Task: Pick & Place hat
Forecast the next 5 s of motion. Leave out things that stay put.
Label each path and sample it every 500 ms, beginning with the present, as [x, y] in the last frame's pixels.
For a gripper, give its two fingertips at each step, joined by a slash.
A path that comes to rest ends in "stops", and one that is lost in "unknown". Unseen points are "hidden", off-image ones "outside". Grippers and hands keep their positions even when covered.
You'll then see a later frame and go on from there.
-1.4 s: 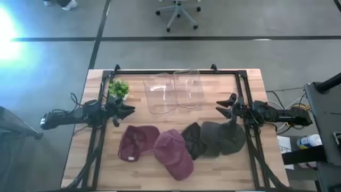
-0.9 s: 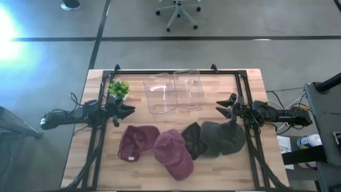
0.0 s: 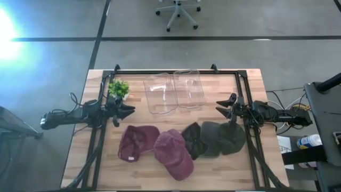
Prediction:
maroon cap: [174, 154] [174, 154] [174, 154] [174, 154] [174, 154] [174, 154] [174, 154] [170, 153] [163, 149] [169, 123] [181, 96]
maroon cap with white tag: [137, 142] [137, 142] [137, 142] [137, 142] [137, 142] [137, 142] [137, 142] [137, 142] [136, 141] [135, 135] [135, 130]
dark grey cap: [199, 141] [199, 141] [199, 141] [199, 141] [199, 141] [199, 141] [198, 140] [197, 139] [195, 134] stops
robot's right gripper: [216, 107]/[216, 103] [217, 103]/[216, 103] [215, 104]/[214, 104] [207, 125]/[209, 126] [205, 157]/[208, 156] [197, 174]/[204, 173] [191, 166]/[197, 167] [181, 163]/[185, 165] [174, 154]/[175, 154] [171, 145]/[171, 145] [198, 101]/[198, 101]

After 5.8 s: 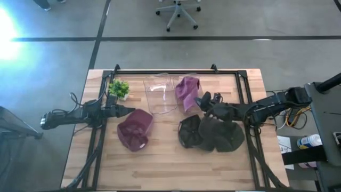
maroon cap: [188, 94] [188, 95] [189, 98] [190, 99] [191, 101] [189, 101] [187, 100] stops
robot's left gripper: [135, 110]/[135, 110] [135, 110]/[135, 110] [135, 110]/[135, 110] [135, 110]/[135, 110] [135, 108]/[135, 108] [135, 107]/[135, 107] [135, 107]/[135, 107] [134, 111]/[133, 111] [124, 129]/[125, 131] [128, 112]/[130, 114] [119, 109]/[122, 111]
robot's right gripper: [193, 99]/[193, 99] [197, 103]/[198, 105] [197, 110]/[200, 111] [198, 110]/[201, 109] [205, 97]/[208, 95] [197, 99]/[200, 96] [194, 95]/[196, 92] [188, 103]/[189, 99] [190, 122]/[191, 118] [192, 129]/[194, 125] [193, 128]/[195, 125]

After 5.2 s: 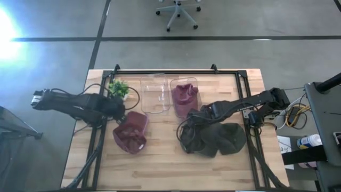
maroon cap with white tag: [131, 133] [131, 133] [131, 133] [131, 133] [131, 129] [134, 106] [133, 91] [140, 92] [151, 96] [160, 98] [168, 100]
robot's left gripper: [118, 111]/[121, 113] [118, 116]/[121, 118] [120, 118]/[123, 120] [124, 122]/[126, 124] [125, 119]/[125, 119] [126, 99]/[126, 99] [129, 89]/[129, 89] [137, 94]/[138, 94] [157, 104]/[157, 104] [162, 100]/[162, 100] [168, 100]/[168, 101]
robot's right gripper: [193, 129]/[195, 125] [193, 129]/[195, 125] [192, 129]/[194, 125] [192, 129]/[194, 125] [184, 126]/[185, 123] [169, 109]/[170, 108] [170, 86]/[170, 87] [177, 98]/[180, 93] [182, 104]/[183, 97] [191, 105]/[192, 97] [188, 105]/[189, 97]

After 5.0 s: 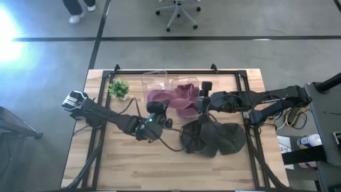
maroon cap with white tag: [168, 100] [177, 88] [186, 77] [190, 81] [188, 92] [186, 96] [191, 89] [191, 91] [191, 93] [189, 98] [189, 99]
robot's left gripper: [168, 100]/[168, 101] [173, 98]/[174, 100] [156, 86]/[162, 88] [167, 89]/[172, 90] [161, 98]/[166, 99] [160, 104]/[165, 105] [162, 103]/[167, 104] stops
robot's right gripper: [188, 105]/[189, 97] [189, 94]/[189, 94] [198, 77]/[199, 77] [203, 82]/[203, 82] [195, 93]/[195, 93] [192, 99]/[192, 99] [199, 90]/[199, 89] [202, 92]/[202, 92] [196, 96]/[196, 96] [193, 103]/[193, 102] [196, 110]/[194, 104]

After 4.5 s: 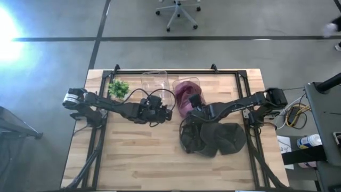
maroon cap: [189, 100] [189, 100] [194, 107] [192, 107] [191, 108] [191, 108] [192, 107] [192, 107] [191, 107] [191, 106] [192, 97]
maroon cap with white tag: [189, 98] [189, 99] [194, 105] [192, 106] [191, 107] [191, 107] [192, 106] [192, 106] [191, 106] [191, 105] [192, 96]
dark grey cap: [197, 139] [197, 139] [200, 147] stops
clear plastic bin: [189, 98] [189, 98] [194, 103] [193, 105] [192, 107] [192, 107] [193, 106] [193, 106] [192, 106] [191, 105] [192, 96]
robot's left gripper: [162, 103]/[167, 105] [162, 102]/[167, 104] [162, 102]/[167, 104] [163, 101]/[167, 103] [163, 102]/[167, 103] [163, 100]/[167, 102] [163, 100]/[167, 102] [163, 100]/[167, 102] [157, 103]/[160, 106] [151, 106]/[155, 109] [145, 114]/[148, 117]
robot's right gripper: [193, 103]/[193, 102] [196, 110]/[194, 104] [206, 114]/[204, 105] [209, 105]/[210, 97] [200, 111]/[200, 104] [196, 98]/[197, 91] [195, 99]/[195, 93] [207, 91]/[208, 84] [204, 127]/[204, 120] [189, 135]/[189, 131] [183, 118]/[184, 116]

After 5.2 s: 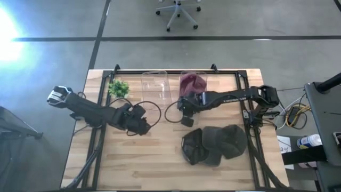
dark grey cap: [200, 148] [200, 148] [200, 148] [200, 148] [200, 148] [199, 150] [198, 149] [186, 136] [170, 114] [165, 87] [167, 77]
black cap: [225, 141] [225, 141] [225, 141] [225, 141] [225, 141] [225, 142] [225, 142] [216, 142] [201, 142] [185, 137] [185, 137]
robot's left gripper: [143, 114]/[146, 118] [148, 115]/[151, 119] [145, 124]/[148, 127] [170, 127]/[170, 131] [177, 138]/[178, 143] [168, 137]/[168, 142] [159, 136]/[160, 141] [150, 133]/[152, 138] [143, 120]/[146, 124] [144, 113]/[147, 115] [145, 101]/[143, 100]
robot's right gripper: [183, 112]/[184, 110] [200, 133]/[201, 129] [208, 142]/[212, 139] [218, 154]/[222, 148] [211, 165]/[211, 158] [206, 169]/[206, 161] [199, 169]/[201, 162] [192, 152]/[192, 151] [182, 111]/[182, 111] [178, 87]/[178, 87] [177, 82]/[177, 81]

